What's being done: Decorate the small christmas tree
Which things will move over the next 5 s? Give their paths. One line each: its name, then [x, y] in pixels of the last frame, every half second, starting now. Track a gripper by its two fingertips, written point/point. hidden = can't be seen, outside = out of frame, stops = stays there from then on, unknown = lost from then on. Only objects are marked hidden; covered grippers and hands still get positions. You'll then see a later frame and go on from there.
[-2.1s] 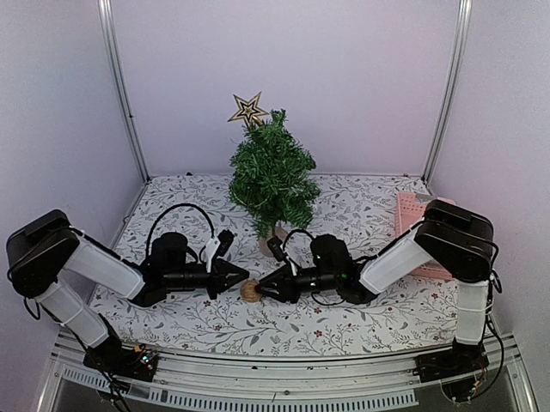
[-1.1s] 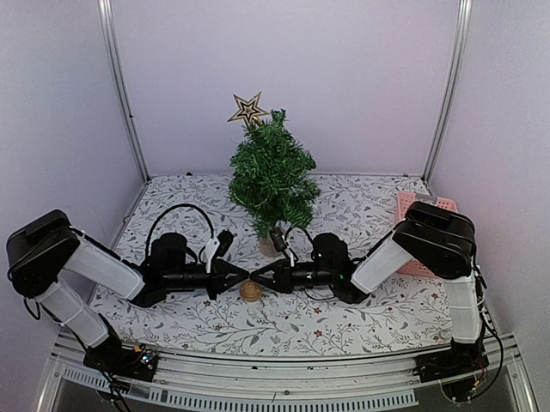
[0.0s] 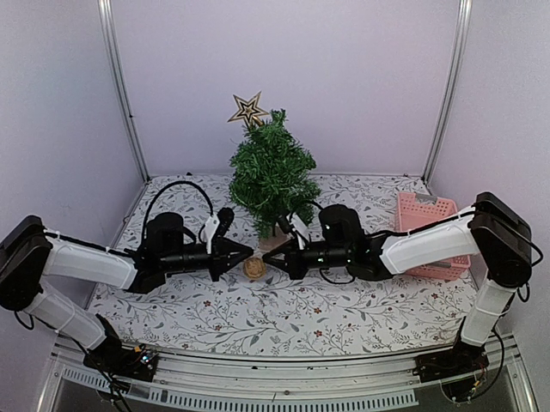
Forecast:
twine ball ornament: [253, 268] [262, 264] [262, 254] [257, 249] [256, 245] [251, 250] [256, 263] [261, 264] [264, 261] [260, 262] [260, 264]
robot's left gripper: [251, 251]/[251, 251] [255, 248]/[255, 248] [254, 239]/[254, 239] [252, 232]/[252, 232] [252, 230]/[252, 230] [253, 228]/[254, 230] [247, 228]/[256, 240] [225, 228]/[241, 244] [204, 221]/[231, 228] [203, 220]/[231, 219] [199, 214]/[227, 211]
robot's right gripper: [266, 257]/[266, 257] [270, 251]/[270, 251] [270, 238]/[270, 238] [269, 234]/[269, 234] [270, 234]/[270, 234] [269, 235]/[274, 231] [270, 246]/[278, 239] [278, 253]/[293, 241] [332, 207]/[353, 203] [426, 213]/[437, 218] [425, 230]/[432, 232]

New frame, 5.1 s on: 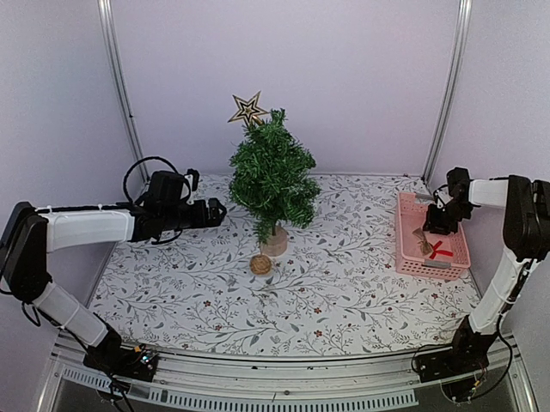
burlap bow: [423, 242] [423, 244] [424, 231] [396, 208] [348, 181] [300, 154] [282, 172] [295, 183] [301, 182] [297, 183] [302, 178]
robot's left gripper: [197, 214]/[225, 211] [194, 208]/[220, 204] [193, 203]/[218, 199] [193, 202]/[219, 198] [194, 203]/[219, 199] [193, 202]/[218, 198] [192, 203]/[217, 199] [190, 202]/[215, 199] stops
robot's right gripper: [424, 228]/[431, 231] [422, 241]/[428, 243] [422, 234]/[423, 234] [407, 195]/[408, 195] [346, 145]/[346, 144] [301, 153]/[302, 152] [282, 158]/[282, 157] [317, 184]/[317, 183] [316, 180]/[316, 180] [307, 182]/[307, 181] [316, 179]/[317, 179]

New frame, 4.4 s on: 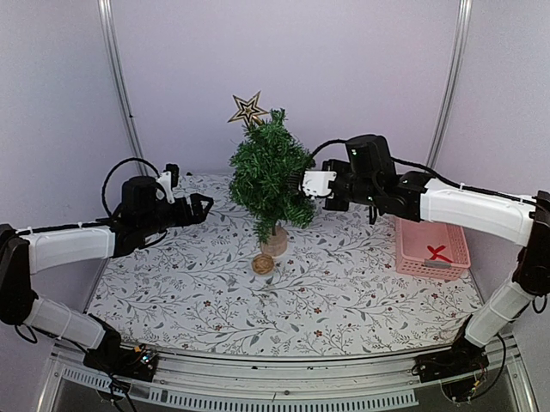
burlap bow: [297, 184] [301, 179] [306, 175] [298, 184] [287, 195] [284, 194] [284, 196] [299, 191] stops
robot's left gripper: [187, 205]/[212, 201] [188, 206]/[213, 202] [189, 206]/[214, 203] [190, 206]/[215, 202] [190, 205]/[214, 202] [191, 207]/[215, 203] [192, 206]/[216, 203] [192, 206]/[217, 203] [195, 208]/[219, 204] [216, 226]/[230, 220] [244, 238]/[251, 233]
robot's right gripper: [309, 183]/[309, 182] [310, 180]/[310, 180] [330, 172]/[330, 171] [304, 185]/[304, 185] [296, 192]/[296, 191] [293, 192]/[294, 186] [293, 195]/[296, 179] [297, 194]/[302, 170] [311, 201]/[320, 170] [351, 185]/[369, 178] [339, 207]/[349, 211]

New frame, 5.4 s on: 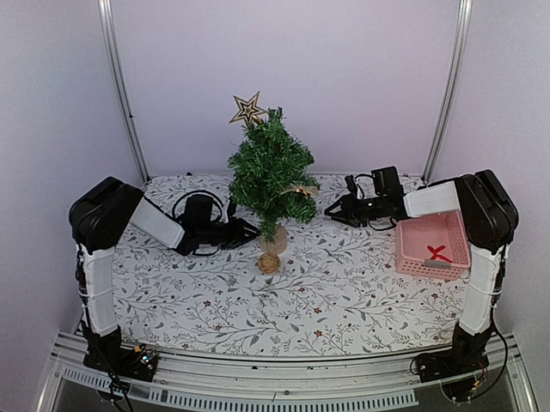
twine ball ornament: [268, 264] [254, 250] [240, 236] [232, 230] [228, 225] [228, 222] hidden hidden hidden hidden hidden
burlap bow: [302, 190] [283, 194] [264, 198] [250, 197] [242, 195] [239, 194] [239, 191] [239, 187] [235, 182] stops
robot's left gripper: [256, 236]/[260, 233] [273, 223]/[274, 222] [253, 221]/[258, 217] [210, 220]/[217, 214] [222, 241]/[229, 235] [248, 241]/[255, 236] [256, 242]/[262, 238] [265, 237]/[268, 234] [264, 234]/[268, 231] [243, 228]/[251, 223] [225, 227]/[235, 221]
robot's right gripper: [326, 212]/[333, 217] [311, 215]/[315, 221] [296, 225]/[300, 230] [290, 234]/[293, 239] [278, 249]/[281, 254] [294, 242]/[297, 247] [293, 220]/[296, 226] [289, 229]/[293, 235] [291, 237]/[294, 242] [308, 210]/[313, 217] [386, 178]/[395, 186]

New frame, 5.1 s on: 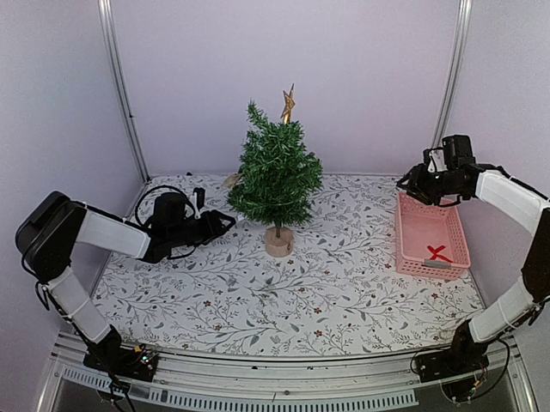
gold berry sprig: hidden hidden hidden hidden [413, 239] [413, 239] [412, 231] [396, 212] [363, 207] hidden hidden
robot's left gripper: [224, 227]/[234, 221] [223, 231]/[233, 225] [223, 233]/[233, 227] [223, 232]/[233, 226] [221, 231]/[232, 225] [220, 228]/[231, 223] [214, 214]/[226, 210] [214, 182]/[229, 190] [295, 207]/[305, 228] [337, 227]/[341, 244] [343, 229]/[346, 243]
robot's right gripper: [397, 185]/[406, 192] [419, 244]/[432, 250] [419, 266]/[427, 269] [410, 243]/[416, 245] [411, 228]/[419, 230] [410, 235]/[417, 236] [414, 236]/[414, 236] [407, 200]/[407, 200] [361, 208]/[361, 208] [352, 225]/[352, 225] [343, 228]/[343, 228]

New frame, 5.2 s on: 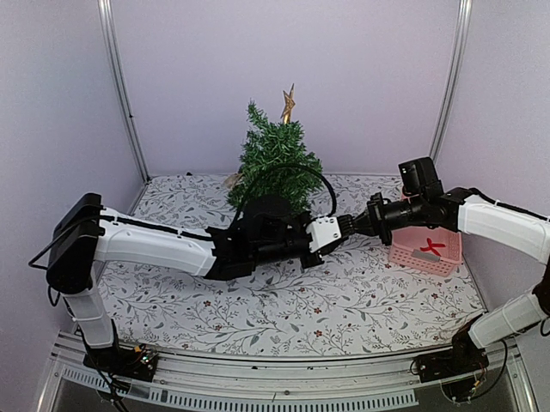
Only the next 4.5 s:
gold berry sprig: hidden hidden hidden [269, 164] [266, 157] [263, 150] [265, 153] [268, 156] stops
robot's left gripper: [343, 228]/[346, 238] [345, 231]/[345, 231] [317, 215]/[317, 215] [256, 151]/[256, 151] [245, 131]/[246, 131] [257, 142]/[257, 142] [263, 149]/[263, 149] [264, 149]/[270, 155] [233, 123]/[250, 136] [214, 163]/[231, 170]
robot's right gripper: [341, 229]/[341, 229] [339, 225]/[341, 233] [339, 201]/[346, 229] [353, 179]/[361, 209] [372, 154]/[388, 172] [381, 150]/[399, 167] [377, 155]/[396, 171] [373, 158]/[392, 175] [395, 161]/[416, 178] [421, 219]/[435, 226]

